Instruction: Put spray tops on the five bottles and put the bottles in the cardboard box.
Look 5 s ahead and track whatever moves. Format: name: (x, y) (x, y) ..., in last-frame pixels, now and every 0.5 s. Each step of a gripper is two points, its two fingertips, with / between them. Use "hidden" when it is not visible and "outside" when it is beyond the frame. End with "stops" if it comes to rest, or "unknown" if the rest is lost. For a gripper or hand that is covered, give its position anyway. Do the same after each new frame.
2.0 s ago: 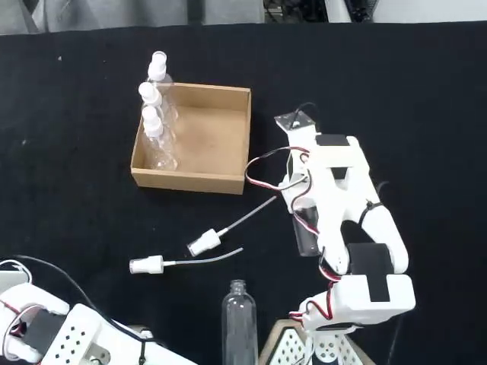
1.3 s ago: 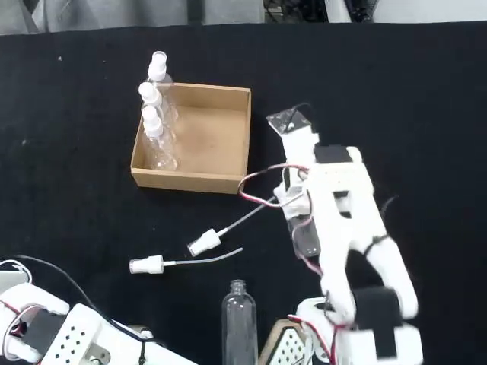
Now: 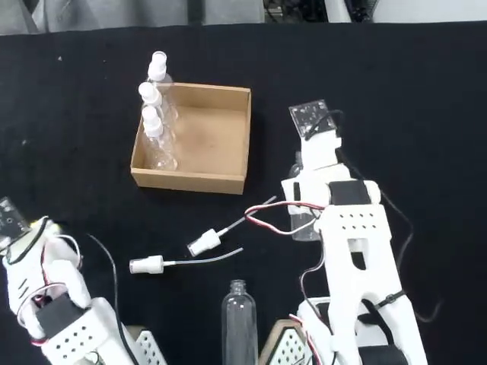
white spray top with tube: (169, 263) (169, 263) (169, 263) (169, 263) (169, 263) (171, 263) (175, 252) (177, 246) stops
left gripper: (38, 225)/(31, 228) (82, 213)/(75, 212) (117, 229)/(110, 225) (135, 249)/(128, 239) (139, 280)/(135, 256) (142, 265)/(140, 247) (144, 240)/(137, 233) (142, 216)/(132, 222) (140, 209)/(131, 220) (144, 209)/(134, 222) (159, 210)/(143, 230)

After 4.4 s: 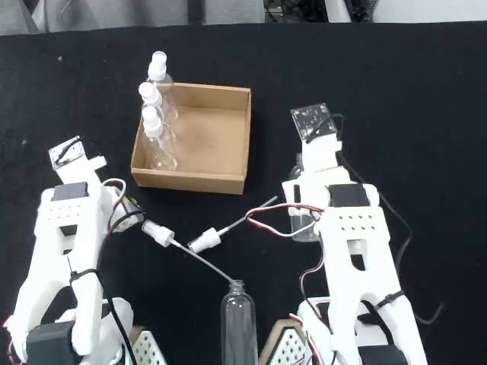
white spray top with tube: (177, 246) (177, 246) (177, 246) (177, 246) (176, 246) (174, 250) (170, 252) (163, 250) (149, 237) (133, 223) (128, 215)
left gripper: (141, 209)/(132, 221) (156, 210)/(141, 229) (168, 212)/(149, 236) (169, 217)/(151, 239) (168, 223)/(152, 241) (166, 229)/(153, 243) (161, 234)/(151, 244) (153, 232)/(144, 243) (135, 219)/(127, 231) (115, 203)/(109, 216) (105, 190)/(100, 205)

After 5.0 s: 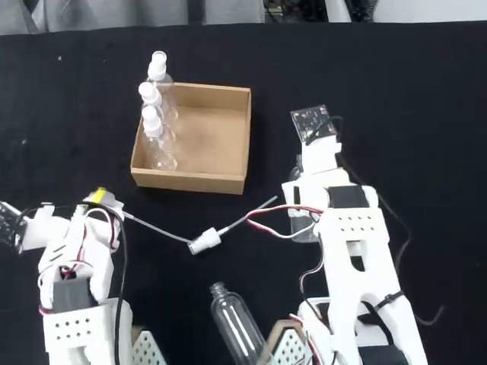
clear plastic bottle: (304, 202) (304, 202) (304, 201) (305, 196) (308, 188) (304, 191) (288, 194) (268, 204) (255, 210) stops
white spray top with tube: (128, 215) (112, 207) (95, 195) (78, 163) (65, 144) (56, 138) (52, 136) (60, 136) (95, 136) (123, 142) (143, 149)
left gripper: (105, 190)/(100, 205) (84, 183)/(81, 198) (65, 174)/(64, 189) (44, 144)/(44, 160) (27, 127)/(27, 144) (14, 122)/(15, 140) (8, 121)/(10, 138) (17, 120)/(18, 137) (58, 115)/(56, 132) (93, 117)/(86, 134) (117, 122)/(108, 137)
right gripper: (290, 199)/(318, 196) (290, 199)/(318, 196) (290, 198)/(318, 195) (291, 194)/(319, 190) (293, 185)/(322, 181) (286, 185)/(317, 179) (266, 191)/(297, 178) (246, 200)/(276, 180) (236, 210)/(264, 188) stops

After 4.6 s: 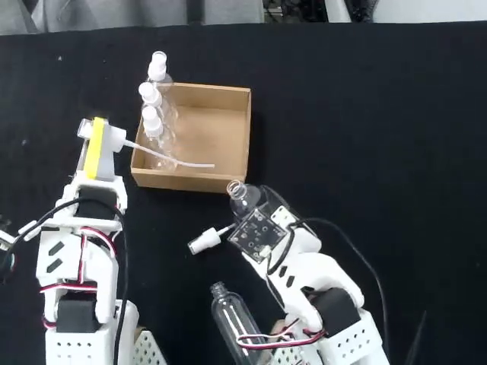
white spray top with tube: (129, 144) (146, 151) (159, 156) (154, 153) (154, 153) (165, 159) (181, 169) (197, 179) (211, 187) (217, 191) (219, 196)
left gripper: (100, 118)/(93, 134) (121, 123)/(112, 138) (136, 126)/(126, 140) (130, 123)/(119, 138) (131, 123)/(120, 138) (145, 129)/(134, 143) (164, 137)/(153, 151) (183, 146)/(171, 158) (201, 154)/(187, 166) (209, 159)/(195, 170) (212, 166)/(197, 176)
right gripper: (236, 212)/(262, 188) (236, 213)/(262, 188) (236, 213)/(262, 189) (235, 214)/(261, 189) (233, 214)/(259, 190) (233, 215)/(258, 191) (232, 216)/(257, 192) stops

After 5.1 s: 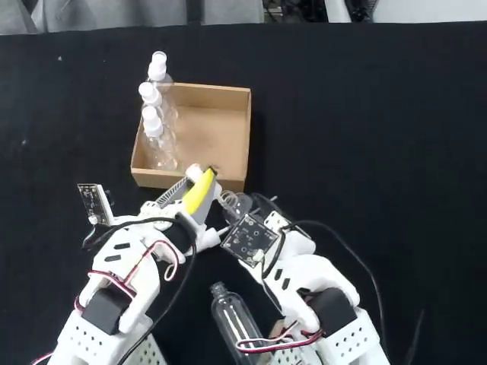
clear plastic bottle: (247, 216) (247, 215) (246, 216) (243, 217) (240, 219) (236, 220) (230, 220) (228, 214) stops
white spray top with tube: (220, 197) (226, 196) (229, 199) (226, 202) (224, 200) (219, 198) (212, 194) (212, 190) (215, 192) (217, 193) (223, 202)
left gripper: (213, 168)/(198, 177) (223, 170)/(200, 177) (227, 169)/(197, 174) (220, 159)/(189, 166) (174, 140)/(145, 155) (147, 130)/(119, 151) (149, 133)/(120, 155) (186, 151)/(159, 163) (203, 175)/(176, 177) (206, 174)/(177, 180) (214, 180)/(183, 185)
right gripper: (230, 217)/(254, 195) (230, 217)/(255, 194) (228, 218)/(254, 196) (225, 220)/(250, 197) (220, 222)/(247, 197) (214, 222)/(242, 195) (205, 221)/(236, 190) (205, 217)/(235, 185) (205, 217)/(235, 184) (205, 218)/(234, 186) (206, 221)/(235, 189)

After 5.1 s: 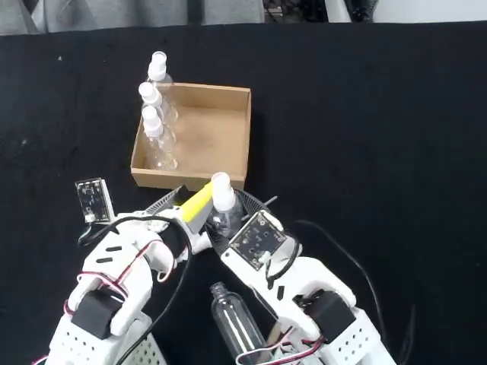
clear plastic bottle: (227, 216) (228, 217) (226, 214) (231, 213) (235, 212) (238, 210) (239, 209) (240, 209) (241, 192) (239, 172) (232, 148)
white spray top with tube: (224, 204) (232, 213) (234, 211) (239, 209) (244, 206) (247, 204) (248, 204) (249, 203) (255, 194) (254, 176) (242, 144)
left gripper: (215, 181)/(184, 186) (224, 191)/(189, 193) (202, 175)/(169, 182) (187, 178)/(155, 187) (173, 181)/(140, 192) (164, 184)/(131, 195) stops
right gripper: (206, 221)/(235, 190) (208, 224)/(236, 193) (207, 221)/(236, 195) (213, 218)/(241, 193) (219, 215)/(247, 192) (222, 213)/(251, 191) (223, 212)/(251, 191) (223, 212)/(252, 190) (222, 197)/(258, 171) (220, 181)/(257, 150) (214, 156)/(248, 128)

